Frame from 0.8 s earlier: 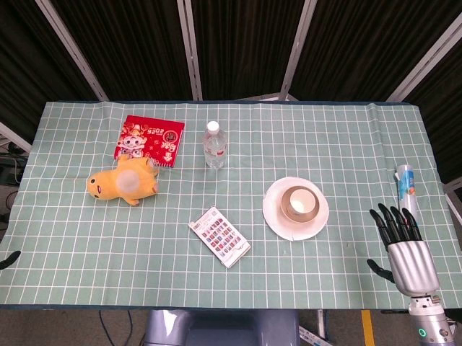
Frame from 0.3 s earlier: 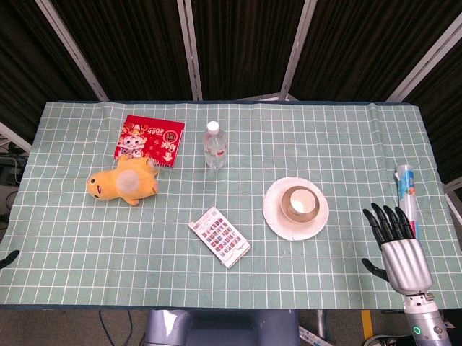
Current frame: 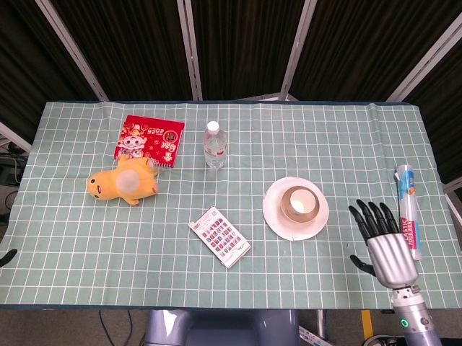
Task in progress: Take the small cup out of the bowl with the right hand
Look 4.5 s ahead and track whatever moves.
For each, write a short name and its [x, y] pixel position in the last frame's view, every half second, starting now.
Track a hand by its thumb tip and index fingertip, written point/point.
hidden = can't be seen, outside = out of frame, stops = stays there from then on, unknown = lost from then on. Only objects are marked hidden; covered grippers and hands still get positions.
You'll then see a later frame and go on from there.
small white paper cup: [301, 203] [301, 203] [301, 203] [301, 203] [300, 203] [299, 202] [309, 195] [357, 190] [368, 204] [365, 210]
right robot hand: [352, 257]/[350, 207] [313, 234]/[310, 210] [304, 222]/[302, 210] [303, 219]/[302, 208] [303, 216]/[302, 209] [304, 212]/[303, 208] [315, 205]/[314, 201] [363, 200]/[363, 195] [374, 212]/[375, 208] [367, 223]/[367, 212]

